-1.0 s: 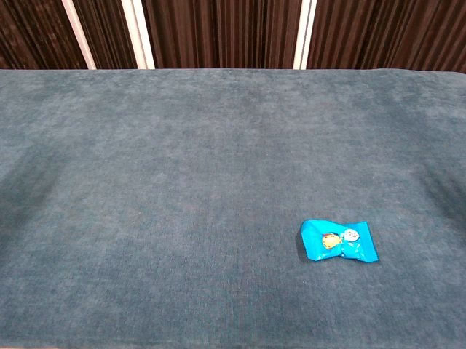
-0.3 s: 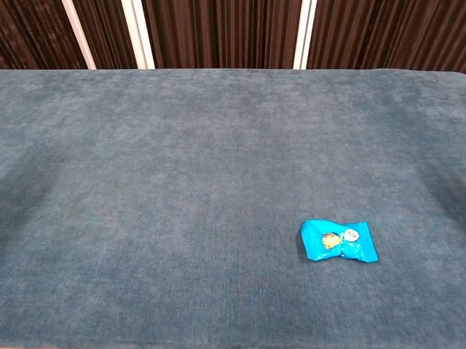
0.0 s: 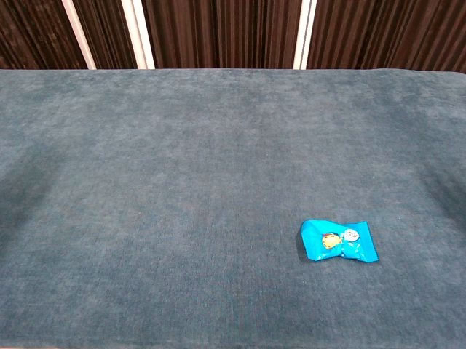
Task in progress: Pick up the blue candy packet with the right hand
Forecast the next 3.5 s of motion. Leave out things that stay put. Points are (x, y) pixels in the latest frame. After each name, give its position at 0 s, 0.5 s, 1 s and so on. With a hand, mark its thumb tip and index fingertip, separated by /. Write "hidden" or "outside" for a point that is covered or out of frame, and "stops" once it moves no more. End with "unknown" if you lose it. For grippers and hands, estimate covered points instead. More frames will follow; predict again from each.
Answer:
blue candy packet: (339, 241) (339, 241) (339, 241) (339, 241) (339, 241) (341, 241) (343, 230) (320, 182)
right robot hand: outside outside (465, 258)/(426, 162) (399, 287)/(343, 196) (348, 272)/(306, 211) (334, 261)/(301, 216) (323, 230)/(303, 204) (300, 180)/(284, 158)

